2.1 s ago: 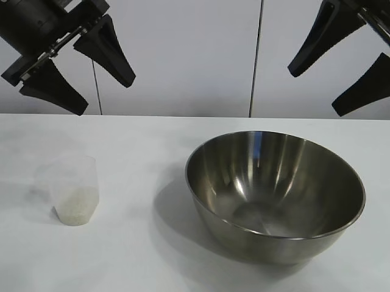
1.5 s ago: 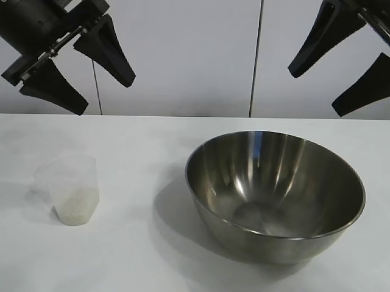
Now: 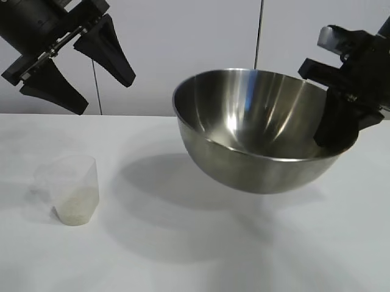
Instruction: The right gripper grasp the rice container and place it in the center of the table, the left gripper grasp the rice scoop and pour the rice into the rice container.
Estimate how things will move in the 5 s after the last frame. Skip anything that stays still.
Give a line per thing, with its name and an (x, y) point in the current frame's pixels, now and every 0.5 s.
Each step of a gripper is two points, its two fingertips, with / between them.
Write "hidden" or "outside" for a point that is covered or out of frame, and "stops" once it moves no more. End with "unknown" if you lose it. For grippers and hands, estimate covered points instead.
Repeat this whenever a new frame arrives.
stainless steel bowl: (264, 130) (222, 130) (180, 174) (184, 180) stops
right gripper: (318, 142)/(330, 145) (284, 143)/(295, 145) (244, 182)/(253, 183) (255, 142)/(293, 150) (338, 40)/(377, 43) outside outside outside outside outside outside

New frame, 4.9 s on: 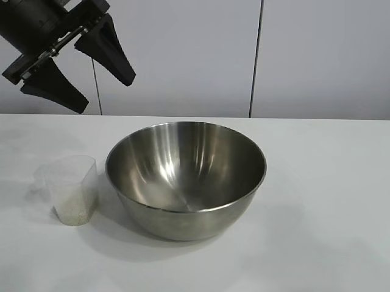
clear plastic rice scoop: (71, 189) (71, 189) (71, 189) (71, 189) (71, 189) (71, 189) (72, 189) (72, 188) (72, 187) (72, 187) (69, 173)
white rice: (77, 206) (77, 206) (77, 206) (77, 206) (77, 206) (77, 206) (78, 206) (77, 204) (77, 204) (77, 204) (75, 189)
left gripper: (83, 109)/(131, 82) (82, 95)/(127, 76) (12, 22)/(60, 21) (18, 80)/(46, 79) (31, 151)/(36, 149) (40, 193)/(34, 189) (47, 190)/(51, 183) (48, 191)/(47, 183) (49, 193)/(51, 185) (50, 192)/(57, 183) (44, 172)/(55, 162)

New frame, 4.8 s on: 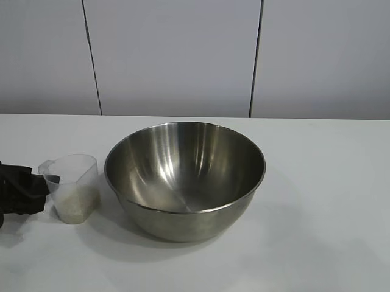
clear plastic rice scoop: (72, 187) (67, 157) (62, 127) (119, 102) (139, 84) (137, 81) (136, 81) (107, 96) (73, 114) (41, 134) (44, 176)
white rice: (77, 204) (72, 172) (66, 141) (114, 118) (142, 99) (162, 136) (181, 186) (185, 193) stops
left gripper: (49, 189)/(59, 179) (40, 153)/(52, 143) (31, 117)/(44, 107) (97, 78)/(111, 68) (129, 59)/(139, 52) (130, 56)/(139, 50) (128, 57)/(138, 51) (94, 79)/(102, 72) (53, 106)/(60, 98) (14, 135)/(20, 125) (17, 173)/(26, 163)

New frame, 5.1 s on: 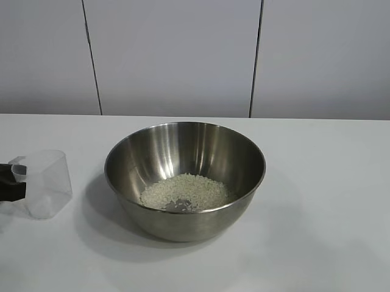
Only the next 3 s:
left gripper: (17, 179)/(26, 170) (22, 180)/(34, 173) (23, 193)/(22, 186) outside outside outside outside

